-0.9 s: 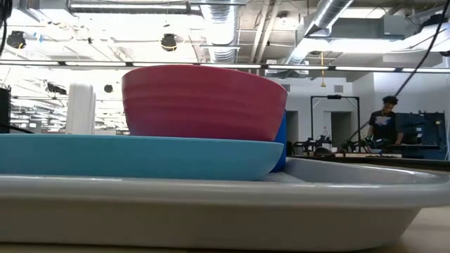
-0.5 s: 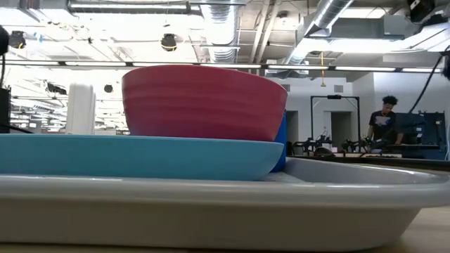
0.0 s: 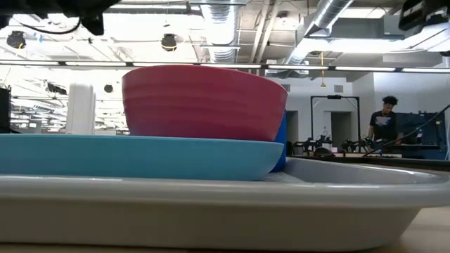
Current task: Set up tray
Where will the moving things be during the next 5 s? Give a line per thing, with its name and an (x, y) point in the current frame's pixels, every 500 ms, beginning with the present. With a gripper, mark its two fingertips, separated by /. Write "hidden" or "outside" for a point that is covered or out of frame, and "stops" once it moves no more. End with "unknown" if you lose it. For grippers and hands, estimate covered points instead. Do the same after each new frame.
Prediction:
robot's left gripper: outside (120, 7)/(120, 7) (125, 34)/(125, 34) (123, 81)/(123, 81) (122, 91)/(122, 91) (121, 72)/(121, 72) (120, 63)/(120, 63) stops
robot's right gripper: outside outside (373, 37)/(373, 37) (368, 49)/(368, 49) stops

